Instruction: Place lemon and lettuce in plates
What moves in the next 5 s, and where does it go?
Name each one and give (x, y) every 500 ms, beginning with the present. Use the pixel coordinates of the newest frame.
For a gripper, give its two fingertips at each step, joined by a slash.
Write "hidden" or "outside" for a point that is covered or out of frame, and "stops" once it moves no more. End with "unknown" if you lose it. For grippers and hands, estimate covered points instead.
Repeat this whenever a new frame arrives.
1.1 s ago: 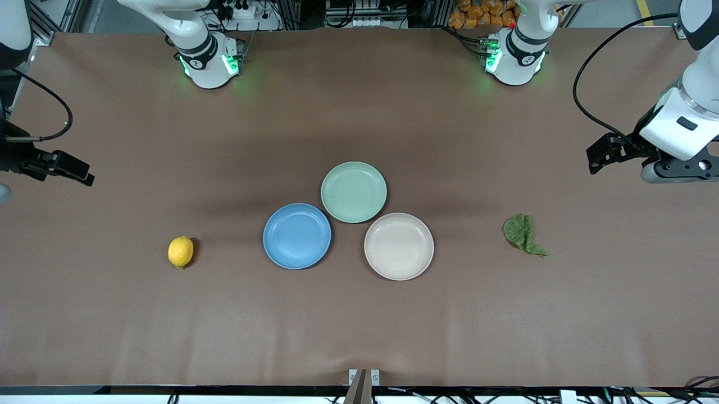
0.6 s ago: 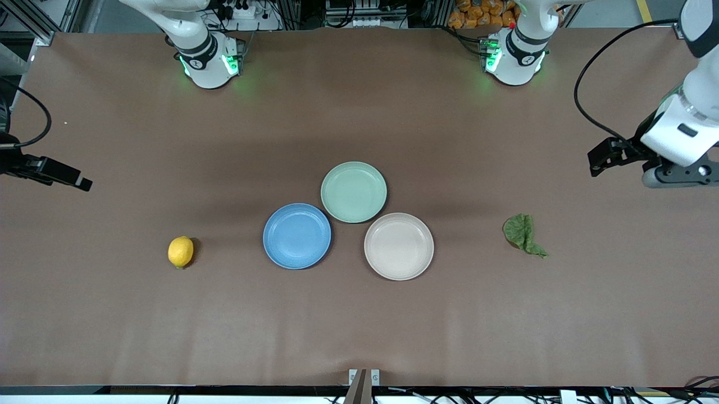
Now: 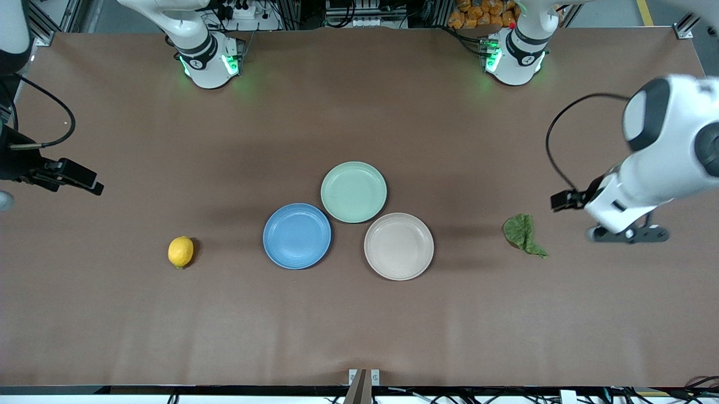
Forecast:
yellow lemon: (181, 251) (181, 251) (181, 251) (181, 251) (181, 251) (181, 251) (183, 253) (196, 252) (239, 243) (264, 238) (279, 237)
green lettuce leaf: (522, 235) (522, 235) (522, 235) (522, 235) (528, 231) (535, 227) (499, 219) (461, 216) (426, 224) (409, 230) (406, 233)
robot's left gripper: (557, 207)/(597, 207) (534, 222)/(567, 221) (515, 235)/(545, 235) (509, 239)/(533, 239) (524, 241)/(526, 241) (531, 237)/(532, 237) (506, 229)/(507, 229) (454, 227)/(456, 226) (414, 234)/(415, 233) (404, 240)/(415, 237) (416, 248)/(447, 237)
robot's right gripper: (60, 187)/(100, 191) (61, 192)/(106, 194) (77, 214)/(121, 215) (113, 240)/(150, 241) (150, 246)/(181, 248) (164, 245)/(193, 250) (172, 247)/(196, 251) (179, 253)/(198, 255) (224, 240)/(243, 246) (267, 229)/(284, 237) (287, 228)/(303, 237)

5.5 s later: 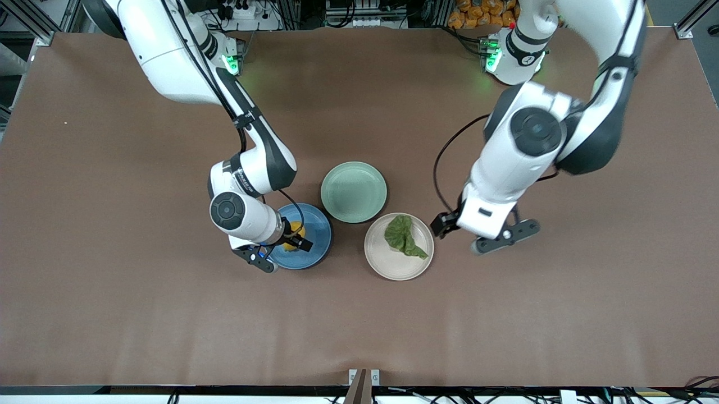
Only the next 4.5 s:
robot's left gripper: (441, 234)/(476, 222) (502, 201)/(544, 192) (549, 163)/(594, 153) (581, 147)/(628, 137) (586, 147)/(633, 137) (585, 149)/(632, 139) (595, 151)/(641, 141) (594, 156)/(640, 147) (592, 157)/(640, 152) (589, 156)/(638, 154)
robot's right gripper: (282, 230)/(307, 244) (253, 248)/(280, 259) (198, 259)/(228, 264) (181, 244)/(213, 244) (160, 225)/(193, 223) (114, 206)/(152, 201) (59, 178)/(106, 171) (28, 163)/(78, 154) stops

